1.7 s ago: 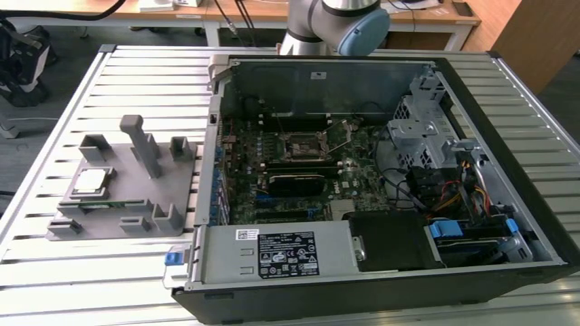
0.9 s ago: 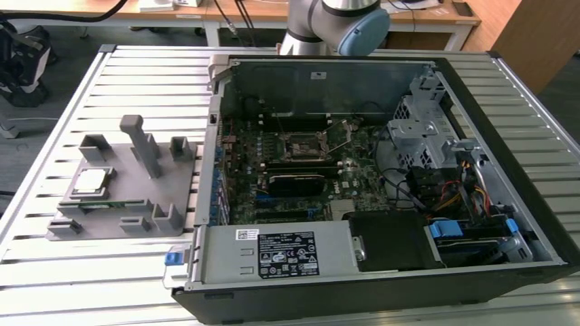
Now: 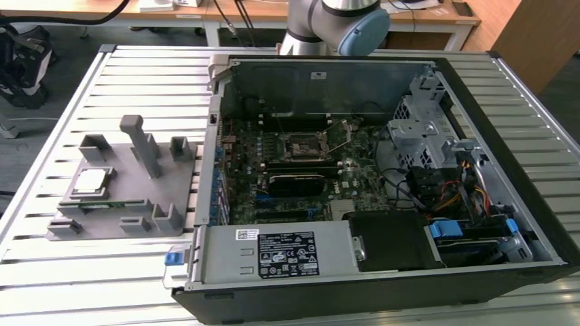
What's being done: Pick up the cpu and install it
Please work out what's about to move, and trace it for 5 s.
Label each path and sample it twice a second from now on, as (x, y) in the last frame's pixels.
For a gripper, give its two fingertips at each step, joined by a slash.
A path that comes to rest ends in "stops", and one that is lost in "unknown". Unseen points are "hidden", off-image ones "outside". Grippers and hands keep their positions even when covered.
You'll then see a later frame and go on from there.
gripper: (43, 110)/(42, 110) (43, 110)/(43, 110) (44, 111)/(43, 111) (44, 111)/(44, 111) (45, 112)/(44, 112) (48, 116)/(48, 116) stops

